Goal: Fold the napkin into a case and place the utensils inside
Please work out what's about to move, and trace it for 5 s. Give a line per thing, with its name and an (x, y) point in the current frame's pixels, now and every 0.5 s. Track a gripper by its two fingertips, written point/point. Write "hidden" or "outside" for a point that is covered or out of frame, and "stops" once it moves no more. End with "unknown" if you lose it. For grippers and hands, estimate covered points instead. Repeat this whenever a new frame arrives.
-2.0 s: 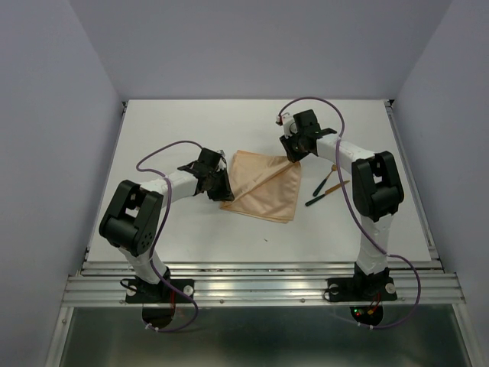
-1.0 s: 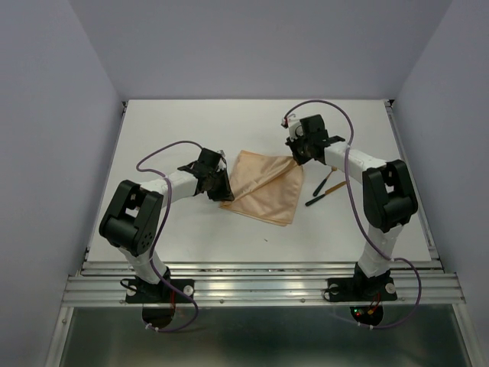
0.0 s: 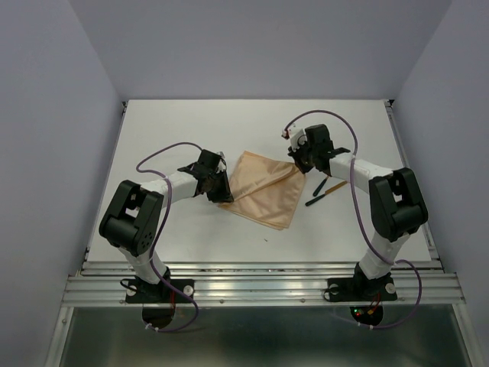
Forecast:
robot's left gripper: (230, 200)/(233, 200) (229, 200)/(234, 199) (226, 191)/(232, 190) (222, 190)/(228, 189) (222, 193)/(228, 191) (220, 193)/(226, 191) (219, 197)/(223, 195) (226, 202)/(227, 201) (227, 208)/(228, 207) stops
robot's right gripper: (296, 164)/(296, 164) (300, 175)/(302, 173) (302, 168)/(309, 166) (301, 173)/(309, 176) (308, 173)/(311, 174) (305, 170)/(310, 172) (299, 168)/(303, 169) (286, 170)/(291, 170) (286, 165)/(291, 166) (283, 174)/(287, 174) (296, 173)/(300, 173)

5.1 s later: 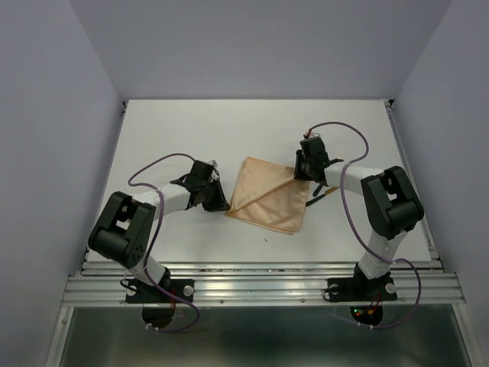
peach cloth napkin: (269, 195) (269, 195) (269, 186) stops
robot's left gripper: (228, 208)/(229, 207) (228, 208)/(229, 207) (223, 201)/(225, 201) (234, 182)/(236, 181) (236, 181)/(238, 181) (236, 181)/(238, 180) (235, 172)/(237, 172) (219, 168)/(220, 167) (217, 175)/(218, 174) (219, 171)/(224, 169) (228, 160)/(234, 158)
robot's right gripper: (297, 173)/(302, 173) (298, 172)/(303, 173) (288, 158)/(293, 158) (273, 163)/(276, 163) (272, 176)/(274, 176) (255, 190)/(257, 190) (242, 196)/(243, 196) (235, 203)/(237, 203) (252, 174)/(255, 174) (276, 156)/(280, 156) (298, 156)/(302, 156)

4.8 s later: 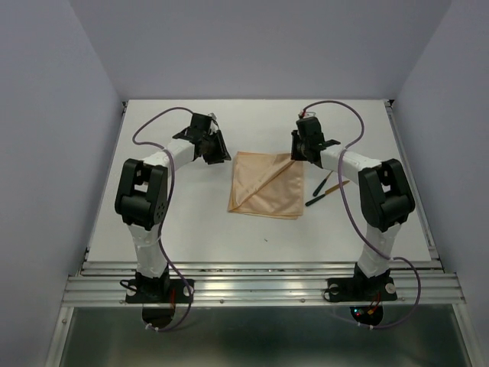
robot's left gripper: (224, 161)/(230, 158) (233, 159)/(239, 158) (237, 160)/(237, 160) (240, 160)/(240, 160) (245, 155)/(245, 155) stops
robot's right gripper: (294, 154)/(298, 154) (300, 156)/(305, 157) (302, 157)/(306, 157) (304, 155)/(311, 156) (293, 145)/(301, 143) (291, 155)/(297, 151) (291, 157)/(296, 153) (293, 153)/(295, 151) (293, 155)/(296, 153) (295, 155)/(295, 155) (297, 156)/(297, 156)

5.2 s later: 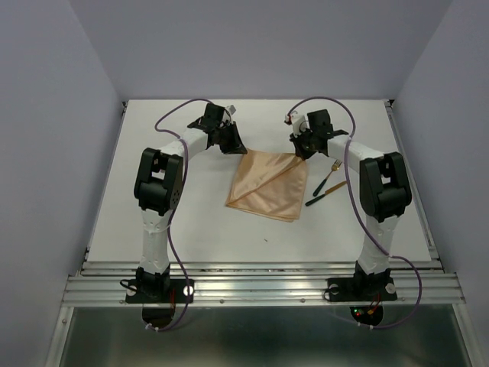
robot's left gripper: (247, 152)/(247, 152) (246, 154)/(246, 154) (248, 155)/(248, 155) (251, 156)/(251, 156) (253, 158)/(254, 157) (247, 154)/(253, 153) (259, 149)/(262, 148) (272, 152)/(275, 152) (271, 154)/(273, 154) (270, 156)/(271, 155) (271, 151)/(272, 151)
robot's right gripper: (297, 154)/(297, 154) (302, 159)/(302, 159) (303, 162)/(303, 162) (305, 169)/(305, 169) (310, 171)/(310, 171) stops

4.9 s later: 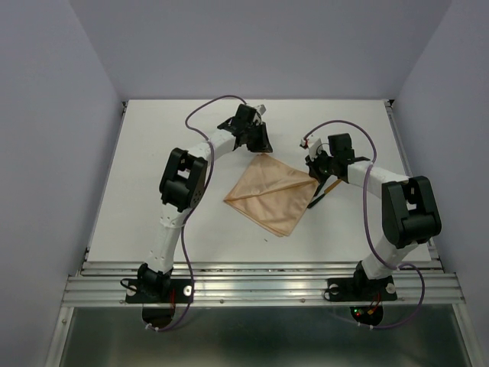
robot's left gripper: (271, 151)/(272, 151) (270, 151)/(271, 151) (269, 154)/(269, 154) (265, 155)/(266, 155) (263, 154)/(264, 154) (263, 153)/(264, 153) (264, 153)/(264, 152) (264, 152)/(264, 152) (257, 151)/(258, 151) (246, 152)/(247, 152) (244, 152)/(245, 151)
robot's right gripper: (309, 174)/(309, 174) (309, 174)/(309, 174) (309, 174)/(309, 174) (309, 174)/(309, 174) (308, 174)/(308, 174) (311, 174)/(311, 174) (315, 177)/(315, 177) (315, 176)/(317, 174) (311, 161)/(311, 161) (301, 160)/(301, 160) (300, 163)/(300, 163)

